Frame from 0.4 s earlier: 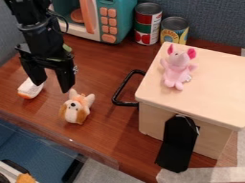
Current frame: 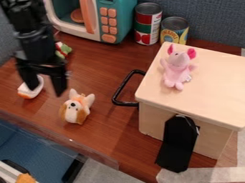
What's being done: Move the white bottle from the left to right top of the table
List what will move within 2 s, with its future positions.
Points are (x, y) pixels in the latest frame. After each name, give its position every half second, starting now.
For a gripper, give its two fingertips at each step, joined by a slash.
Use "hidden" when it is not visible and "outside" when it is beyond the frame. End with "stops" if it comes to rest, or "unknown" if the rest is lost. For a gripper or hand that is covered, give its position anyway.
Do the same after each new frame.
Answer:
white and orange bottle: (31, 87) (31, 87) (31, 87) (37, 81) (86, 65)
black robot gripper: (33, 89)/(59, 96) (12, 85)/(38, 95) (14, 90)/(39, 101) (26, 88)/(43, 94) (76, 73)/(93, 78)

